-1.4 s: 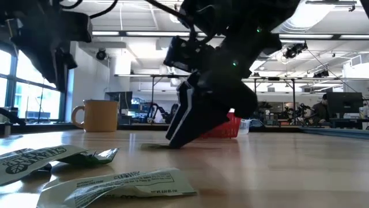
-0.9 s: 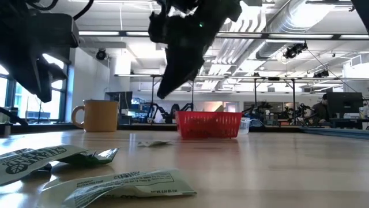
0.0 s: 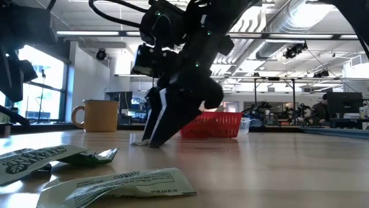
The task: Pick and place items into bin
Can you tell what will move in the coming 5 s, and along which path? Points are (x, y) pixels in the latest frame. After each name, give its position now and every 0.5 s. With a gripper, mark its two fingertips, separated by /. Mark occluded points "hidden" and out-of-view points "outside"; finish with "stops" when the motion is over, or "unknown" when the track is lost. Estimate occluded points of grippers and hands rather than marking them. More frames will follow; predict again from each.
small pale green sweetener packet: (146, 143) (165, 142) (183, 140) (201, 139) (202, 139) (201, 139) (206, 116) (211, 87) (214, 89) hidden hidden
stevia packet with leaf logo: (33, 162) (33, 162) (33, 162) (33, 162) (33, 162) (33, 162) (33, 162) (33, 162) (33, 162) (33, 162) (75, 142)
flat pale green sweetener packet: (16, 156) (16, 156) (16, 156) (16, 156) (16, 156) (16, 156) (16, 156) (16, 156) (16, 156) (16, 156) (68, 143)
crumpled dark green packet: (88, 157) (88, 157) (88, 157) (88, 157) (88, 157) (88, 157) (88, 157) (88, 157) (88, 157) (88, 157) (99, 157)
robot's left gripper: (18, 100)/(4, 87) (40, 96)/(30, 86) (56, 108)/(32, 102) (60, 123)/(43, 113) (66, 120)/(52, 109) (59, 129)/(44, 123) (58, 129)/(43, 124) (64, 122)/(50, 113) (57, 112)/(36, 96) (54, 136)/outside (33, 164)/(21, 166)
robot's right gripper: (158, 157)/(150, 151) (165, 139)/(165, 138) (200, 94)/(201, 93) (208, 94)/(198, 90) (200, 133)/(192, 128) (201, 147)/(196, 142) (218, 140)/(218, 140) (204, 93)/(204, 93) (215, 89)/(213, 88) (260, 67)/(241, 67) (329, 87)/(300, 74)

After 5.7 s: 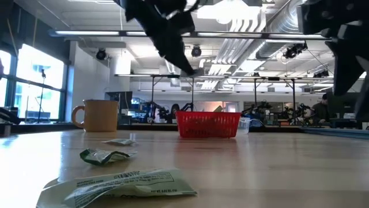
stevia packet with leaf logo: (193, 73) (215, 110) hidden hidden hidden (217, 112) (217, 112) hidden hidden hidden hidden
flat pale green sweetener packet: (119, 142) (119, 142) (119, 142) (119, 142) (119, 142) (119, 142) (119, 142) (119, 142) (133, 132) (171, 106) hidden
crumpled dark green packet: (106, 157) (106, 157) (106, 157) (106, 157) (106, 157) (115, 147) (119, 143) stops
pale green packet with fine print: (116, 187) (116, 187) (116, 187) (116, 187) (107, 178) (180, 113) (210, 98) (214, 107) (216, 110) stops
robot's left gripper: (191, 73)/(191, 72) (159, 97)/(157, 90) (73, 70)/(68, 56) (64, 66)/(59, 54) (65, 66)/(60, 55) (73, 66)/(69, 56) (93, 89)/(91, 83) (114, 131)/(99, 131) (127, 149)/(108, 154) (190, 87)/(190, 87) (173, 97)/(172, 86)
robot's right gripper: (359, 116)/(337, 94) (312, 129)/(289, 111) (242, 128)/(187, 120) (162, 207)/(137, 162) (141, 203)/(138, 187) (203, 110)/(203, 109) (212, 100)/(213, 100) (243, 99)/(238, 96) (271, 96)/(264, 90) outside (360, 125)/(323, 116)

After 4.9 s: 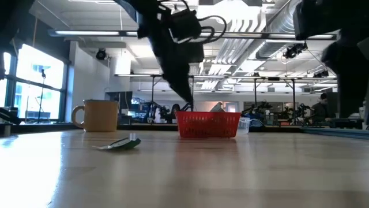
crumpled dark green packet: (119, 144) (119, 144) (120, 144) (155, 135) hidden hidden hidden hidden hidden hidden hidden
robot's left gripper: (193, 102)/(194, 102) (105, 69)/(96, 55) (61, 58)/(60, 43) (65, 58)/(63, 45) (81, 56)/(80, 48) (113, 39)/(118, 31) outside outside (89, 34)/(81, 15) (74, 88)/(73, 72) (66, 98)/(66, 83)
robot's right gripper: outside/(347, 117) (212, 111)/(190, 104) (119, 140)/(109, 126) (154, 151)/(153, 151) (191, 80)/(191, 80) (210, 71)/(211, 78) outside/(227, 12) outside outside/(291, 16) (297, 42)/(286, 59) (298, 42)/(286, 59)

